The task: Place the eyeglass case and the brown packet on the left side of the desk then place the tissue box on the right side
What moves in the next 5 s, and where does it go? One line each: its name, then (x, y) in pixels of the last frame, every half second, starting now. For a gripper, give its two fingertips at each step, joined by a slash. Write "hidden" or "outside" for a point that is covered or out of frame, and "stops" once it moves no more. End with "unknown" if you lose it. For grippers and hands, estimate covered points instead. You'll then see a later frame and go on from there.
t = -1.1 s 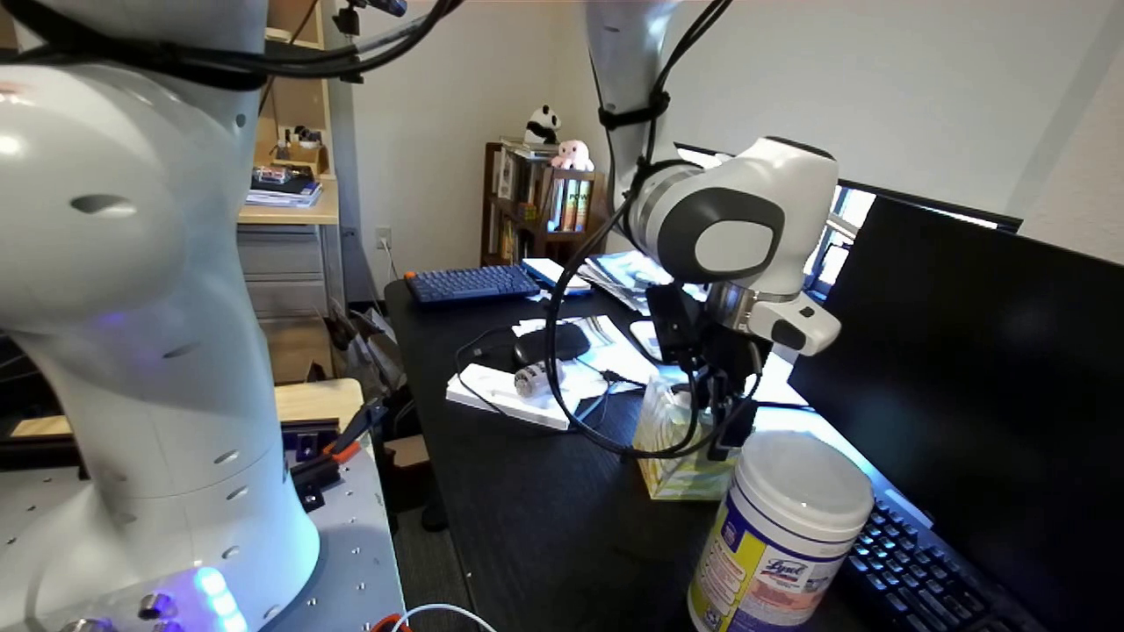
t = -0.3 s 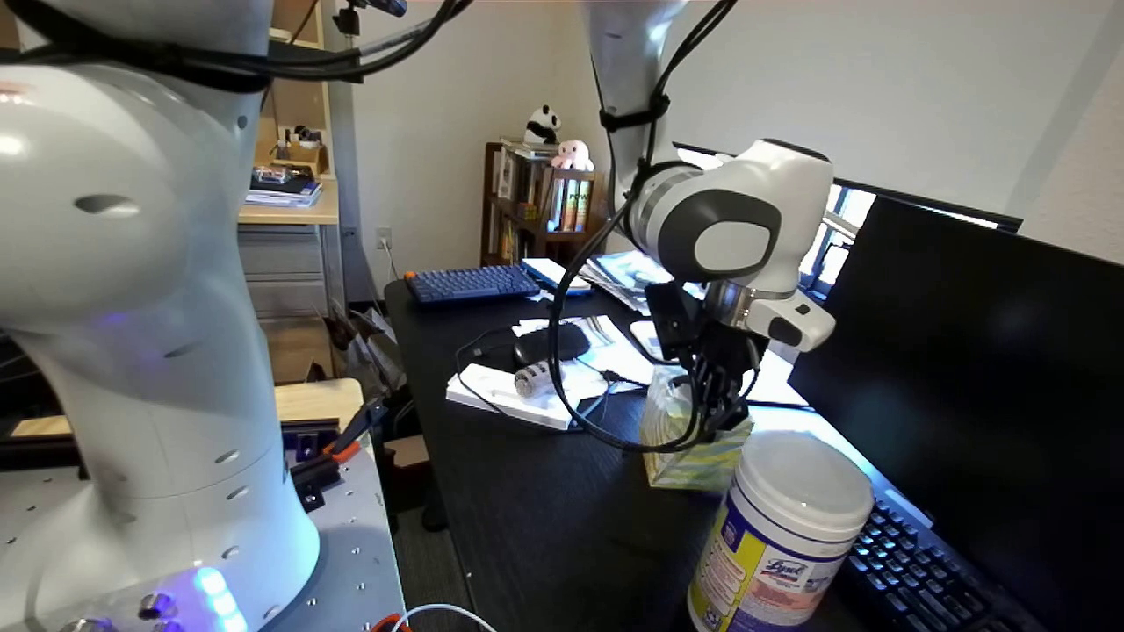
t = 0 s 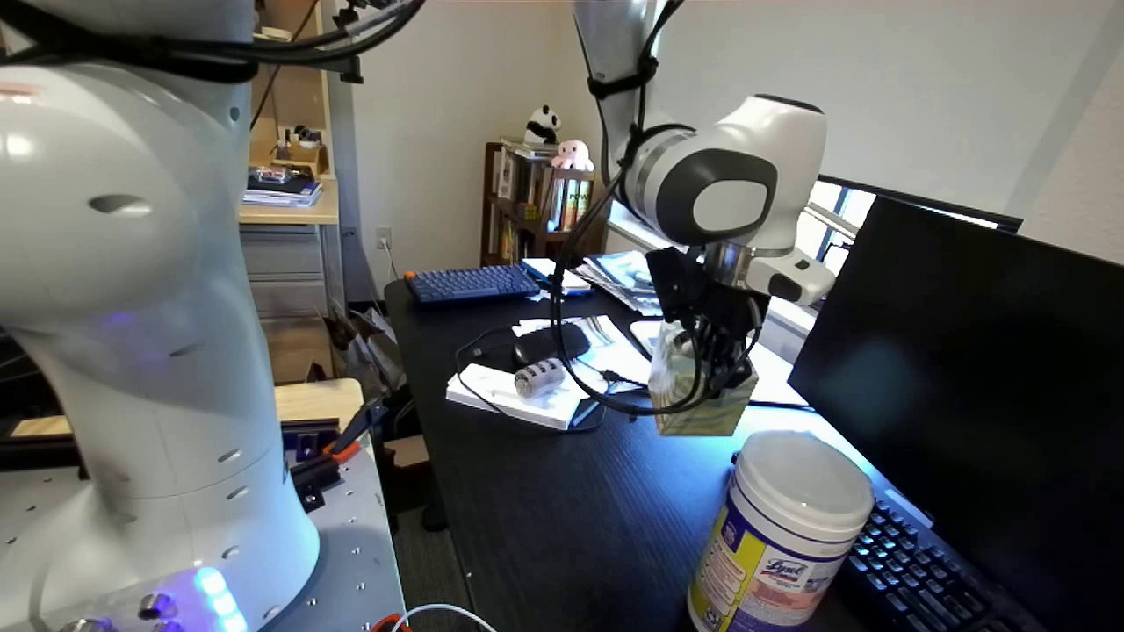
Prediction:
yellow patterned tissue box: (702, 377) (749, 310) (843, 274) (838, 287) (807, 323) (775, 361) (760, 418) (729, 424) (731, 486) (736, 552) (692, 612)
black two-finger gripper: (713, 393)/(706, 374) (748, 326)/(745, 307) (829, 291)/(824, 274) (822, 306)/(819, 289) (788, 327)/(790, 308) (752, 348)/(759, 327) (717, 414)/(734, 386) (682, 432)/(703, 404) (651, 511)/(678, 493) (620, 593)/(654, 587) (608, 630)/(642, 630)

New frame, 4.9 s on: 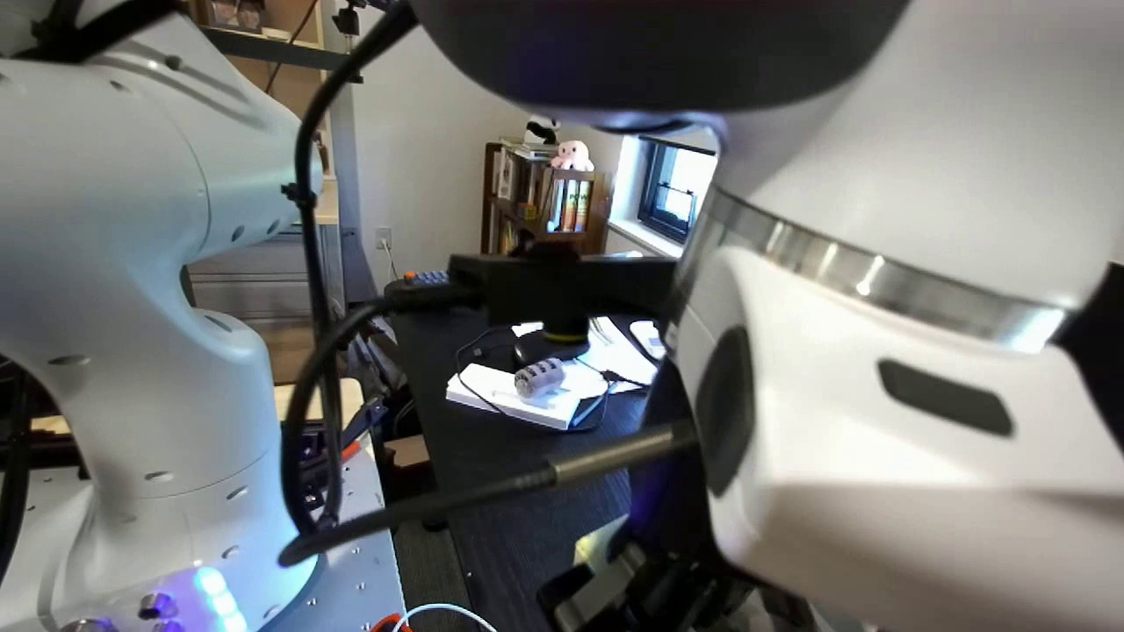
yellow patterned tissue box: (696, 611) (667, 618) hidden hidden hidden hidden (664, 618) stops
black two-finger gripper: (606, 630)/(641, 630) (618, 630)/(652, 630) (618, 630)/(651, 630) outside outside outside outside (571, 630)/(646, 630) (580, 606)/(648, 556) (616, 498)/(654, 445) (578, 386)/(596, 350)

